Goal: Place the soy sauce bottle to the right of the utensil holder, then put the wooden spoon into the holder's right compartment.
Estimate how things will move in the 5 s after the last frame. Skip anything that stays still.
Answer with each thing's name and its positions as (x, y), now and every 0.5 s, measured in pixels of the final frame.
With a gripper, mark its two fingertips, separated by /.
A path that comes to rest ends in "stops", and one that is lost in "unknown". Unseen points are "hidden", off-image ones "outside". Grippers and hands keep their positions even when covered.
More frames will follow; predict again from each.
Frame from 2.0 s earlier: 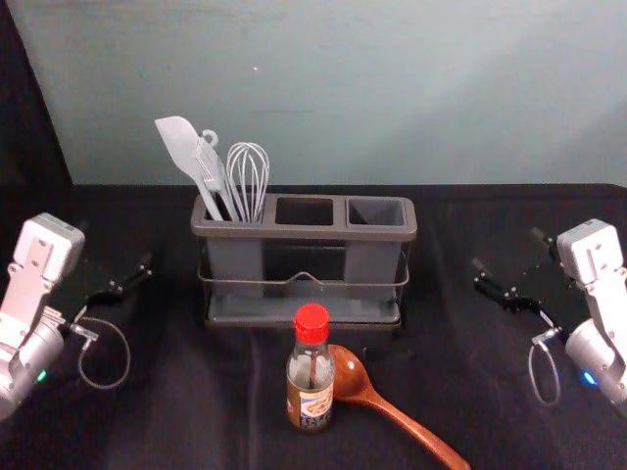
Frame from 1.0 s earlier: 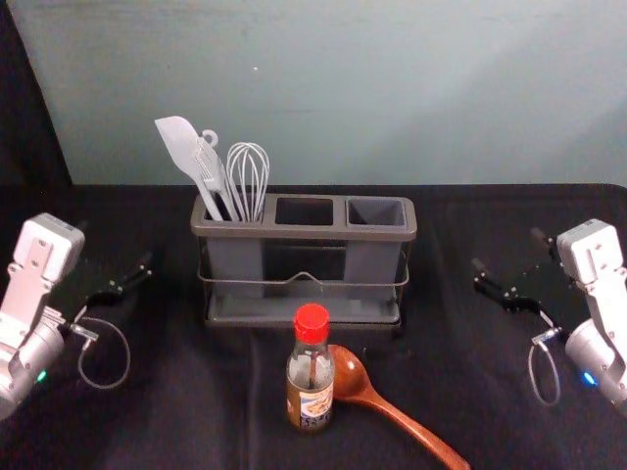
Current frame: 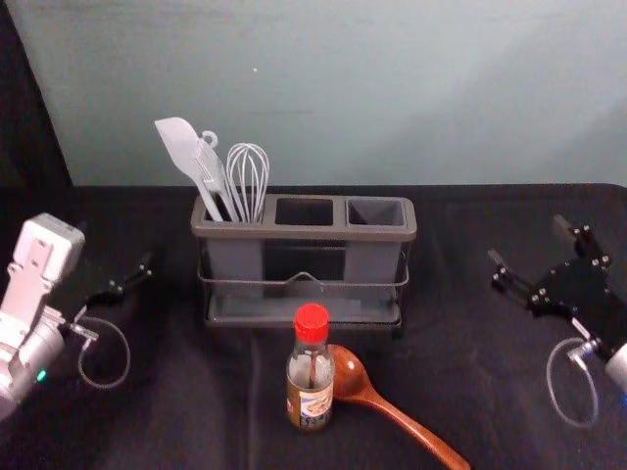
soy sauce bottle with red cap: (310, 372) (310, 372) (310, 372) (310, 372) (310, 372) (310, 372) (310, 372) (309, 374) (309, 375) (307, 374) (382, 366)
robot's right gripper: (491, 254)/(553, 220) (467, 328)/(511, 280) (394, 395)/(419, 329) (346, 405)/(367, 330) (313, 374)/(336, 307) (289, 361)/(312, 296) (291, 359)/(312, 299) (296, 343)/(307, 312) (298, 340)/(307, 315) (298, 341)/(306, 314) (374, 336)/(384, 307)

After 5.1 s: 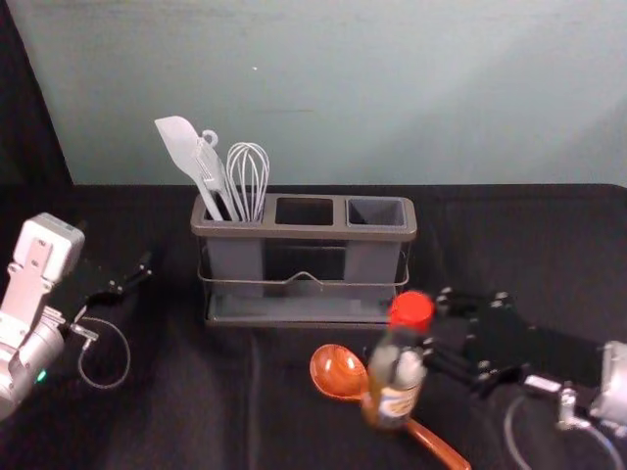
soy sauce bottle with red cap: (398, 364) (465, 314) (469, 275) (458, 254) (450, 252) (444, 255) stops
robot's right gripper: (395, 331)/(405, 303) (479, 276)/(493, 255) (468, 231)/(483, 215) (454, 210)/(469, 194) (444, 205)/(460, 191) (433, 212)/(448, 198) (436, 217)/(452, 203) (434, 219)/(455, 200) (425, 228)/(464, 192) (435, 221)/(476, 184) (438, 220)/(480, 172)

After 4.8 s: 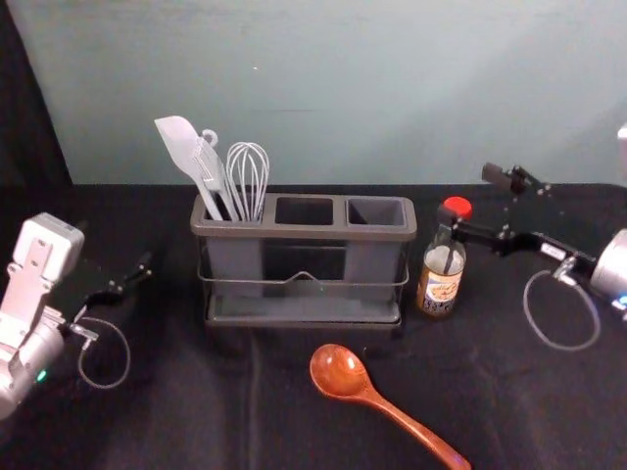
wooden spoon: (380, 401) (380, 401) (380, 401) (380, 401) (380, 401) (380, 401) (380, 401) (380, 401) (380, 401) (380, 401) (371, 368)
robot's right gripper: (441, 212)/(484, 170) (407, 271)/(443, 217) (357, 381)/(383, 324) (352, 418)/(376, 360) (344, 415)/(369, 360) (332, 400)/(360, 349) (319, 399)/(348, 350) (319, 402)/(347, 352) (316, 404)/(344, 354) stops

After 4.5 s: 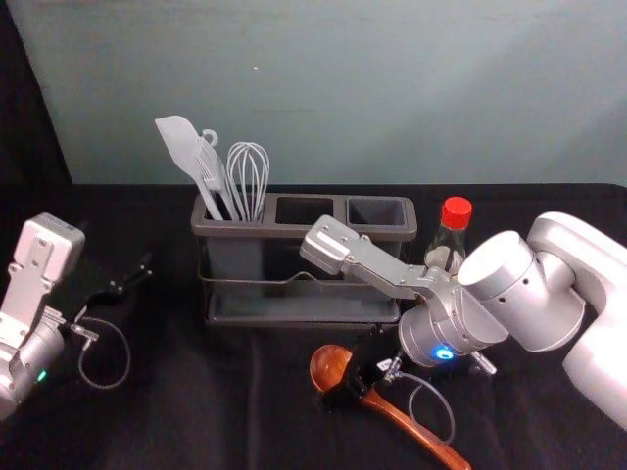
wooden spoon: (380, 401) (371, 368) (361, 335) (356, 295) (362, 230) (367, 192) (365, 135) (353, 104) (354, 112) (366, 136) (380, 159)
robot's right gripper: (316, 403)/(343, 355) (318, 400)/(341, 358) (297, 355)/(323, 309) (299, 278)/(332, 226) (314, 207)/(355, 155) (322, 164)/(366, 114) (321, 95)/(369, 52) (309, 64)/(355, 25) (296, 80)/(338, 42) (306, 112)/(346, 73) (349, 128)/(390, 89)

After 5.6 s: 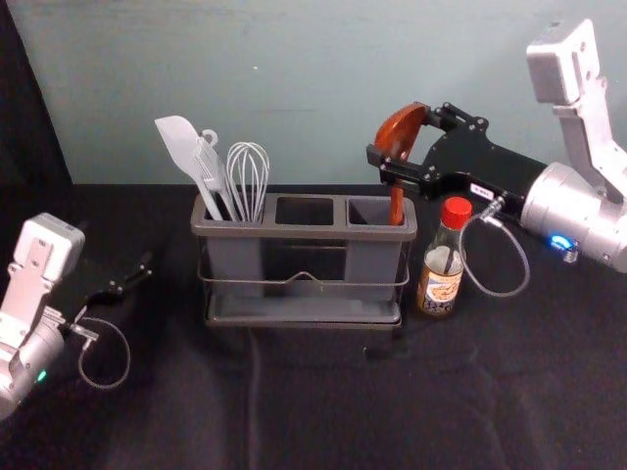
wooden spoon: (397, 180) (391, 195) (386, 205) (381, 213) (373, 213) (366, 213) (361, 212) stops
robot's right gripper: (371, 152)/(412, 112) (363, 168)/(404, 130) (358, 184)/(397, 146) (358, 190)/(396, 154) (357, 191)/(396, 154) (355, 194)/(400, 151) (363, 196)/(412, 152) (387, 229)/(448, 186) (409, 271)/(475, 242) (421, 281)/(490, 257) (421, 281)/(490, 257)

